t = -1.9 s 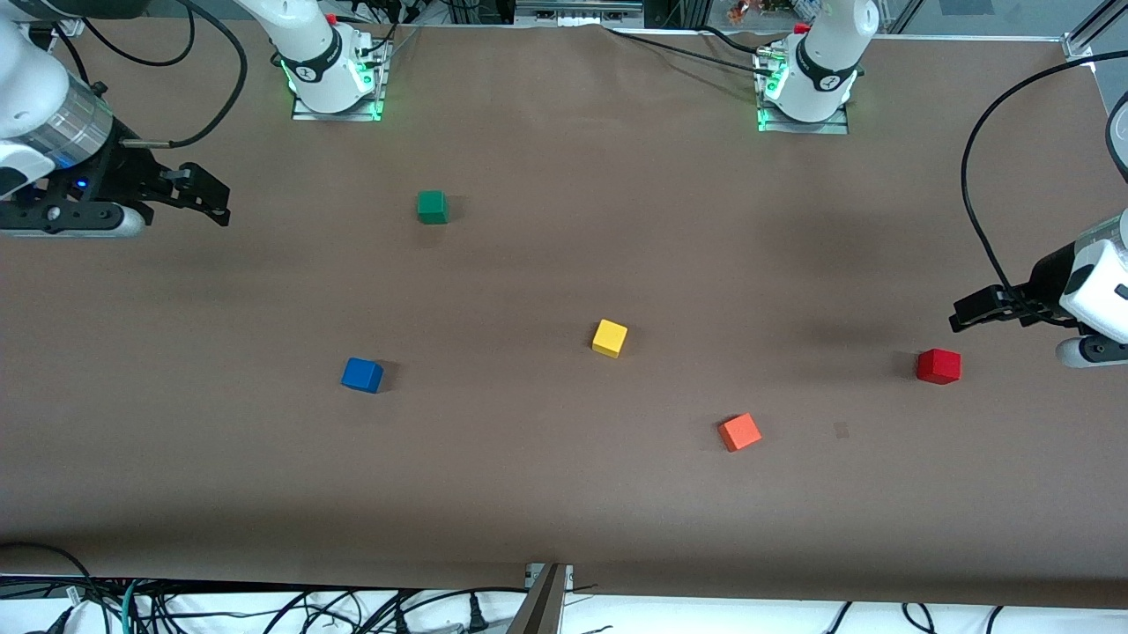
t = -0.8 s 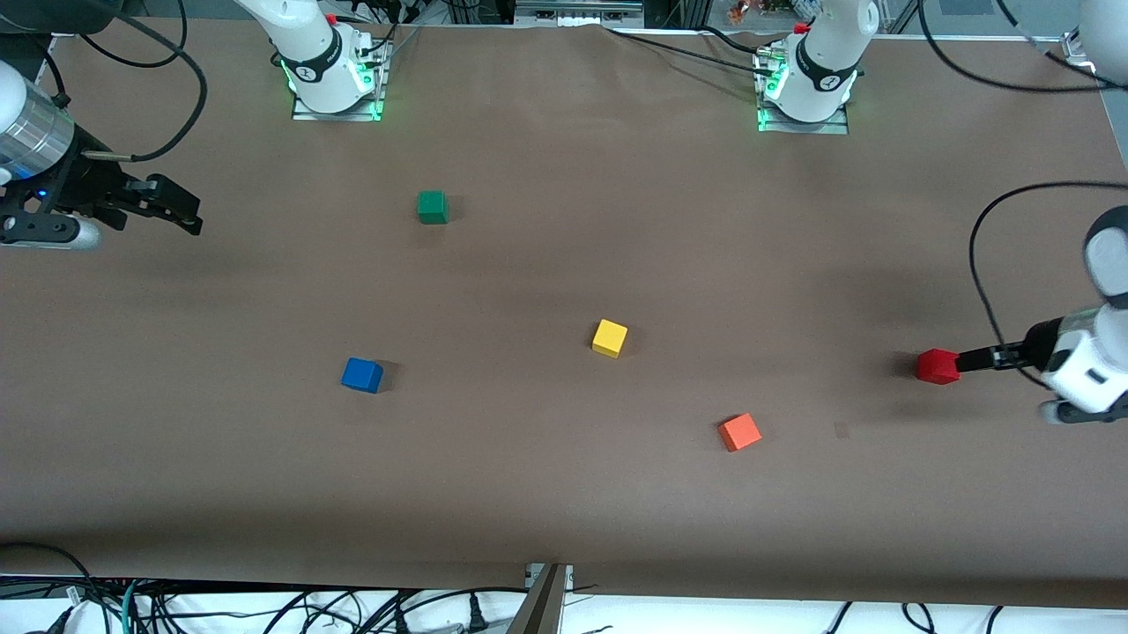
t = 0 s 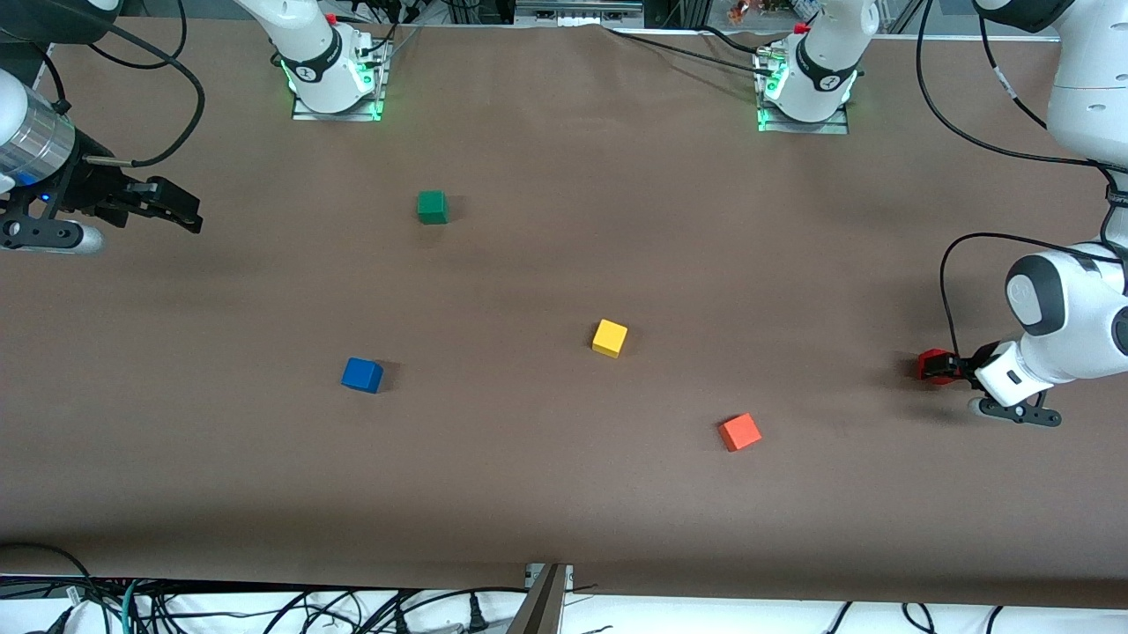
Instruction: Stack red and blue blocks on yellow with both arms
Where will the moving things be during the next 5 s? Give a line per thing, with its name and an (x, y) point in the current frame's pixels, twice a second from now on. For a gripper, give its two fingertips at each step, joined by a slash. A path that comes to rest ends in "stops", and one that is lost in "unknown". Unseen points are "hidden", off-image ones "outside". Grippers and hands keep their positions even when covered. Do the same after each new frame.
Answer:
red block: (938, 366) (938, 366) (899, 373) (747, 363) hidden hidden (610, 333) stops
robot's left gripper: (926, 375)/(973, 384) (919, 362)/(954, 369) (905, 378)/(935, 383) (681, 342)/(712, 349) (609, 325)/(637, 337) (605, 331)/(631, 343) (600, 328)/(626, 340) (598, 326)/(624, 337) (590, 322)/(632, 339) (593, 326)/(640, 343) (718, 368)/(784, 373)
robot's right gripper: (128, 222)/(197, 228) (131, 220)/(199, 225) (132, 220)/(200, 226) (147, 229)/(214, 232) (197, 268)/(258, 268) (273, 338)/(326, 337) (319, 364)/(367, 368) (327, 374)/(371, 381) (333, 376)/(371, 383) (341, 380)/(368, 384) (348, 371)/(376, 376)

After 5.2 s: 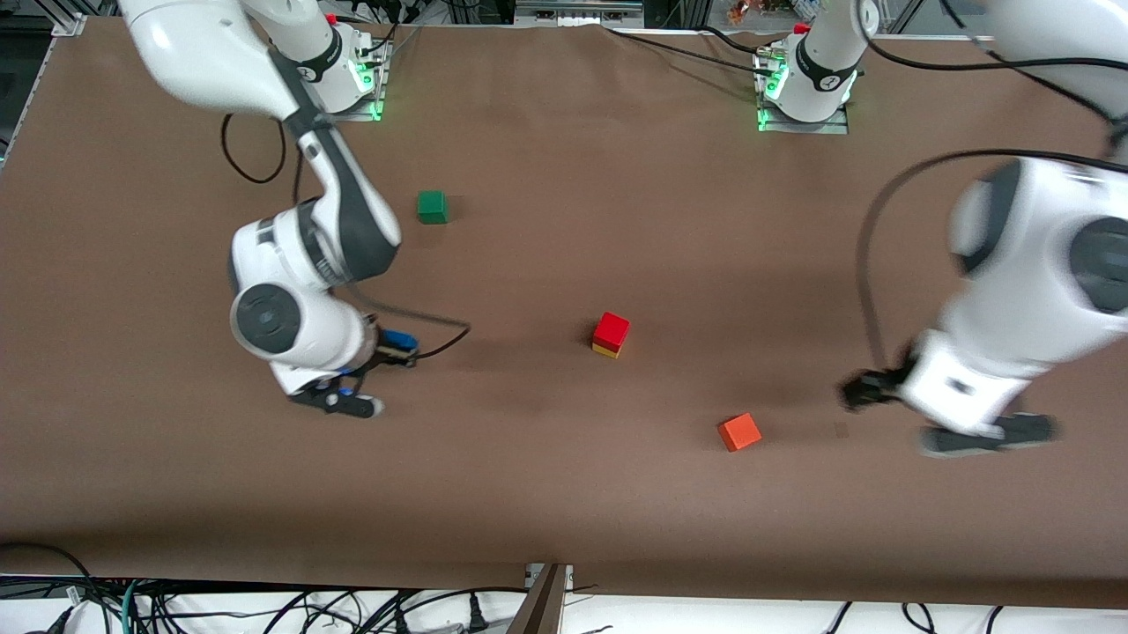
blue block: (397, 347) (515, 319) (601, 314) (612, 322) stops
robot's left gripper: (853, 405)/(919, 396) (983, 396)/(1052, 376) (964, 344)/(1037, 334) (990, 310)/(1059, 303) (979, 294)/(1046, 288) stops
robot's right gripper: (376, 352)/(406, 359) (519, 303)/(550, 312) (596, 305)/(625, 311) (595, 315)/(625, 322) (594, 323)/(623, 329) (593, 323)/(623, 329) (590, 321)/(629, 329) (562, 314)/(615, 325) (423, 290)/(484, 297) (258, 202)/(324, 204) (161, 196)/(232, 192)

